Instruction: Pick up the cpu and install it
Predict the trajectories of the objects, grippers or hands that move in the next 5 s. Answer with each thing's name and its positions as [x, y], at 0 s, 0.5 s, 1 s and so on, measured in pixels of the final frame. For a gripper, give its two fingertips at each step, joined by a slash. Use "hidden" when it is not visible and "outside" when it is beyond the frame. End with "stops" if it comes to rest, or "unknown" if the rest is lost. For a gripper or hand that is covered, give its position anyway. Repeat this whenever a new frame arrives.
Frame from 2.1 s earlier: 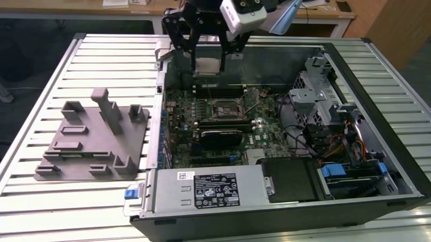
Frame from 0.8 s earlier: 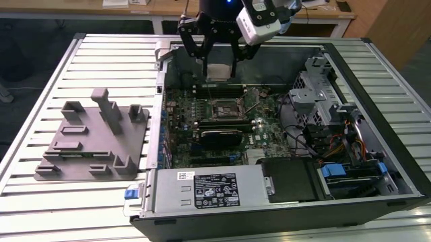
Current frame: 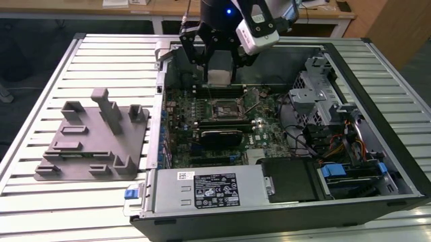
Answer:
silver square CPU: [219, 77] [218, 81] [218, 84] [218, 87] [219, 90] [220, 93] [221, 95] [222, 97] [224, 98] [226, 99] [228, 100]
gripper: [229, 83]/[207, 82] [229, 86]/[207, 86] [229, 90]/[207, 89] [229, 93]/[207, 92] [229, 95]/[208, 95] [229, 98]/[209, 97] [230, 100]/[210, 99] [231, 101]/[211, 101] [233, 102]/[214, 102] [235, 103]/[216, 103] [236, 104]/[217, 104]

